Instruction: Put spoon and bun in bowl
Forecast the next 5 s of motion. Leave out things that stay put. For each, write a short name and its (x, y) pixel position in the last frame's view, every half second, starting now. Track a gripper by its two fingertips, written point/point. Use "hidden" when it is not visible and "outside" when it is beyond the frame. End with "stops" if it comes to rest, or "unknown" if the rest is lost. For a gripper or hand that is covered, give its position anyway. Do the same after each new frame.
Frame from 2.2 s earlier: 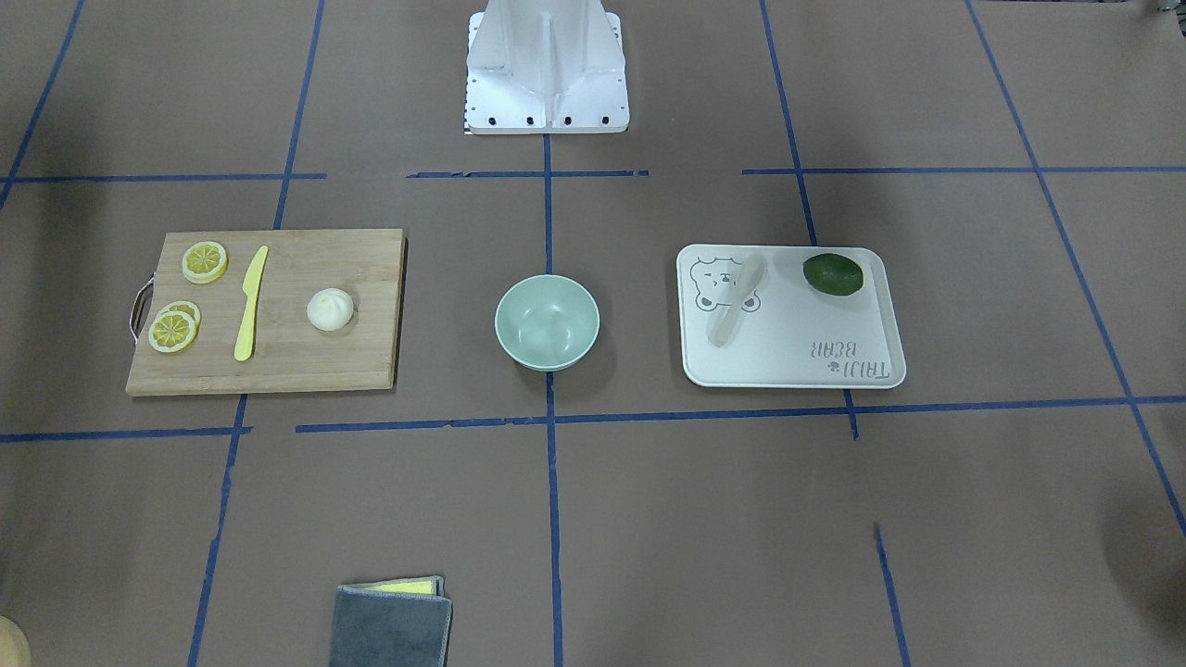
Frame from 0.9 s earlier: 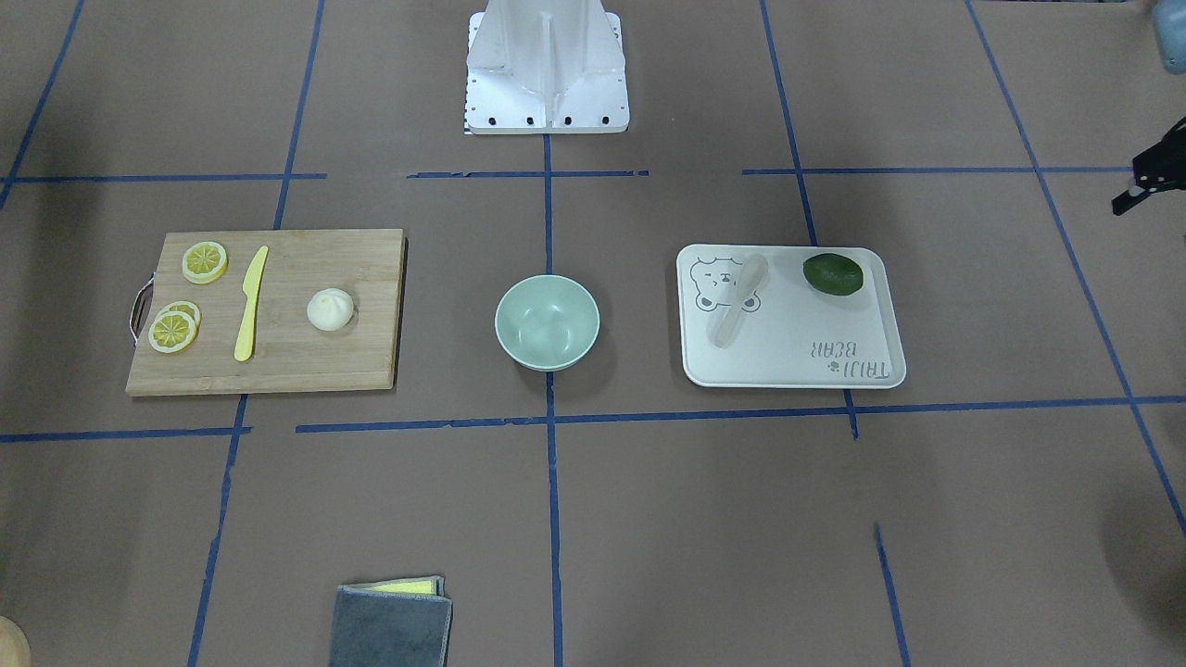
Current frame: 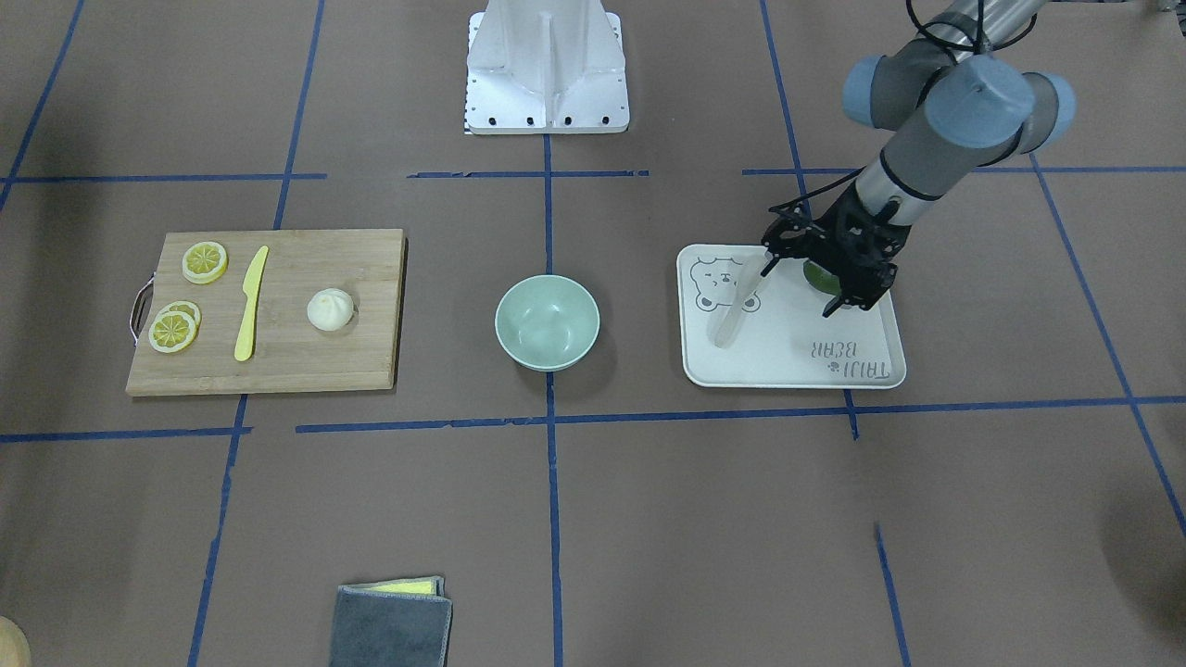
white spoon: (738, 300) (738, 300) (738, 300) (738, 300) (707, 302) (650, 304) (599, 316) (553, 336) (530, 346) stops
robot's left gripper: (821, 312)/(765, 274) (765, 321)/(715, 286) (762, 326)/(717, 296) (761, 327)/(720, 299) (744, 317)/(733, 309) (691, 308)/(687, 305) (560, 323)/(556, 320) (542, 338)/(530, 331) (588, 341)/(533, 311) (729, 334)/(664, 301) (876, 332)/(810, 298)
robot's right gripper: outside outside outside outside outside outside outside outside outside (146, 261)/(71, 277) (325, 281)/(250, 287)

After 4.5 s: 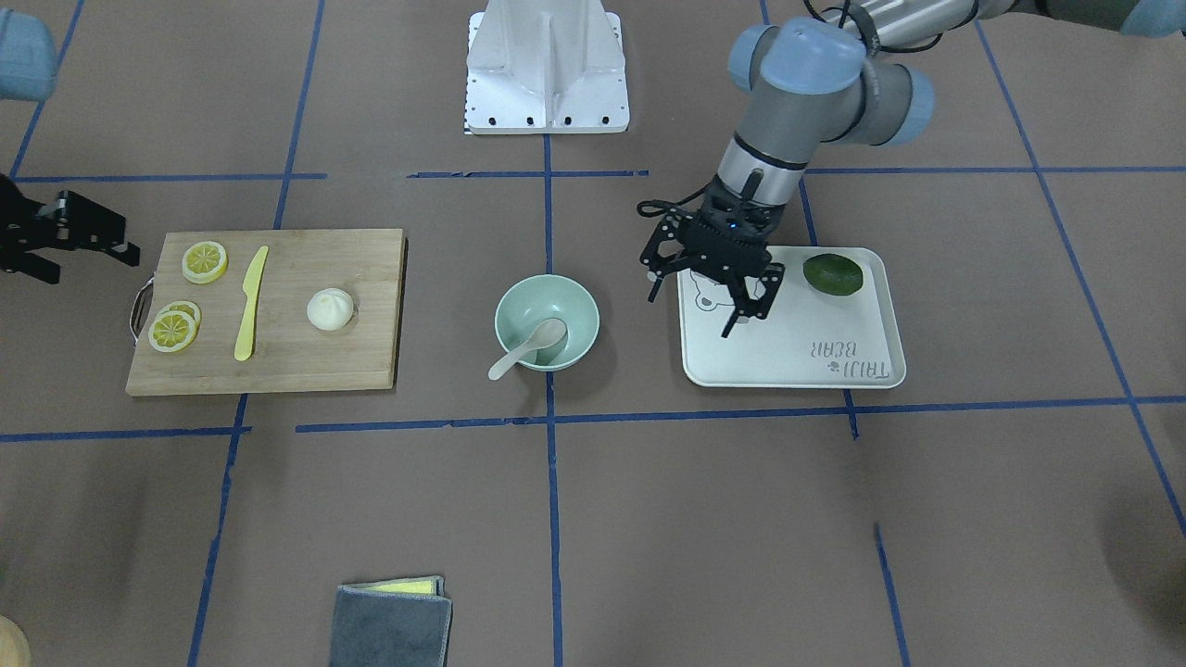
round white bun: (330, 309) (330, 309) (330, 309) (329, 309) (328, 309) (331, 305) (357, 295) (402, 293) (474, 310) (530, 320) (558, 318)
robot's left gripper: (718, 334)/(653, 301) (871, 332)/(806, 298) (894, 331)/(825, 296) (895, 331)/(825, 296) (895, 330)/(824, 294) (895, 329)/(824, 293) (895, 329)/(824, 293) (898, 323)/(826, 287) (901, 315)/(829, 278) (900, 310)/(828, 273) (913, 306)/(842, 270)
robot's right gripper: (135, 260)/(61, 276) (317, 279)/(241, 286) (374, 313)/(308, 313) (362, 322)/(301, 317) (350, 318)/(299, 313) (349, 312)/(314, 309) (346, 302)/(337, 301) (417, 296)/(408, 296) (515, 331)/(510, 330) (552, 323)/(514, 317) (525, 309)/(459, 301)

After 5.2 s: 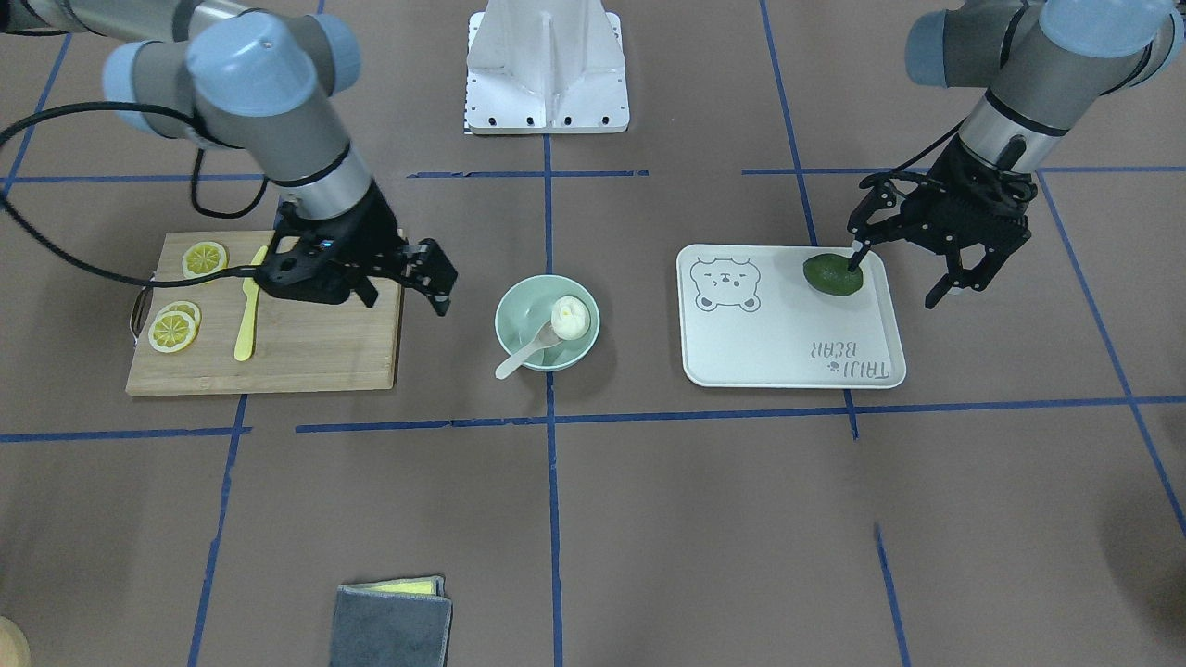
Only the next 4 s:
robot's left gripper: (925, 304)/(854, 270) (1020, 312)/(944, 277) outside/(1108, 273) outside/(1182, 244) outside/(1164, 226) outside/(1166, 233) outside/(1179, 210) outside outside
robot's right gripper: (441, 315)/(375, 307) (176, 333)/(98, 336) outside outside outside outside outside outside outside

